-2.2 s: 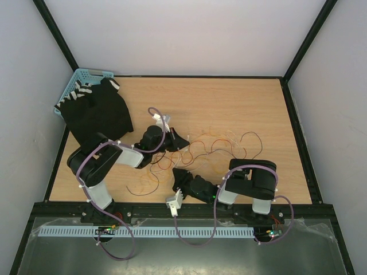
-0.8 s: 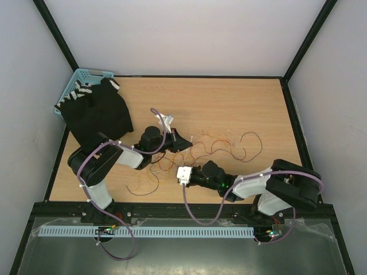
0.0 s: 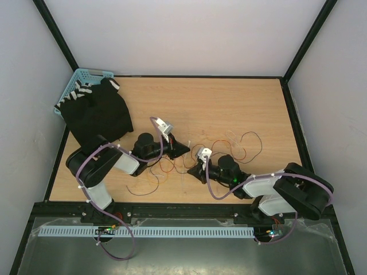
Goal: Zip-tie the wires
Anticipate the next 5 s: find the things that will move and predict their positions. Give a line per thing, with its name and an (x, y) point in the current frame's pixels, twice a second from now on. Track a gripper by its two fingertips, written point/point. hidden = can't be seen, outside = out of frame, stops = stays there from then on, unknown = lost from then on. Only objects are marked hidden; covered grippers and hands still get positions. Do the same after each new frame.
robot's left gripper: (190, 149)/(190, 149) (188, 148)/(188, 149) (185, 145)/(185, 145) (185, 146)/(185, 146) (186, 147)/(186, 147) (187, 148)/(187, 148) (187, 149)/(187, 149) (187, 149)/(187, 150) (187, 150)/(187, 150) (187, 151)/(187, 152) (182, 154)/(182, 154)
robot's right gripper: (187, 171)/(187, 171) (185, 176)/(190, 158) (183, 180)/(184, 161) (183, 172)/(180, 158) (181, 168)/(177, 156) (177, 171)/(173, 161) (175, 176)/(171, 169) (174, 175)/(174, 175) (171, 172)/(171, 172) (177, 175)/(177, 175) (180, 174)/(180, 174)

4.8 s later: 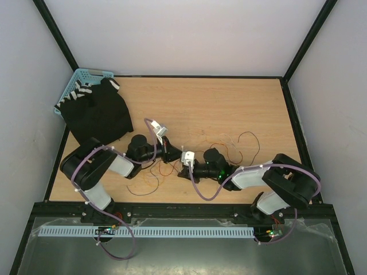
robot's left gripper: (184, 153)/(185, 153) (180, 154)/(180, 154) (179, 157)/(179, 157) stops

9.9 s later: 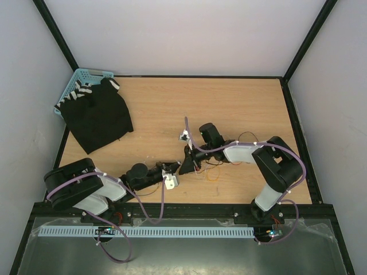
robot's right gripper: (179, 172)/(179, 172) (179, 171)/(179, 171) (181, 173)/(181, 172) (181, 172)/(181, 169) (182, 171)/(184, 164) (181, 160)/(185, 152) (177, 158)/(181, 153) (177, 162)/(179, 158) (177, 162)/(178, 160) (177, 162)/(177, 162) (175, 156)/(175, 156)

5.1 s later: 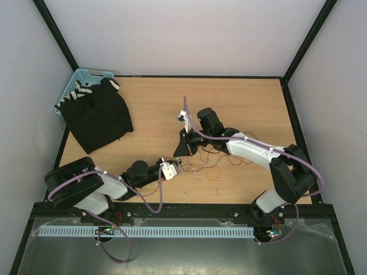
white zip tie: (185, 167) (181, 162) (181, 163) (183, 164) (184, 166) (184, 167) (184, 167) (183, 166) (181, 163) (180, 161) (179, 158)
robot's left gripper: (182, 161)/(182, 161) (183, 163)/(183, 163) (179, 158)/(180, 161) (171, 153)/(176, 162) (178, 157)/(180, 162) (181, 156)/(182, 160) (182, 156)/(183, 161) (183, 158)/(183, 159) (181, 157)/(181, 157) (181, 157)/(181, 158) (180, 162)/(180, 162)
robot's right gripper: (174, 155)/(174, 155) (173, 148)/(173, 148) (174, 150)/(174, 150) (176, 154)/(176, 154) (178, 159)/(178, 159) (178, 158)/(178, 158) (177, 158)/(177, 158) (177, 156)/(177, 156) (176, 148)/(176, 148) (175, 146)/(175, 146) (174, 139)/(174, 139)

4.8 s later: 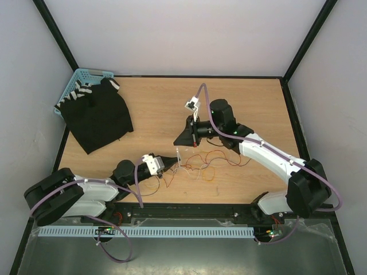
robot's left gripper: (180, 159)/(181, 159) (178, 158)/(179, 161) (173, 152)/(177, 162) (182, 152)/(184, 159) (186, 157)/(186, 158) (185, 157)/(185, 157) (185, 157)/(185, 157) (184, 156)/(184, 157) (181, 157)/(181, 158) (177, 151)/(181, 159) (182, 152)/(184, 158)
robot's right gripper: (174, 142)/(174, 142) (175, 143)/(175, 143) (177, 152)/(177, 152) (178, 155)/(178, 155) (178, 153)/(178, 153) (178, 155)/(178, 152) (178, 155)/(178, 155) (176, 148)/(176, 148) (174, 144)/(174, 144) (177, 153)/(177, 153) (177, 154)/(177, 154)

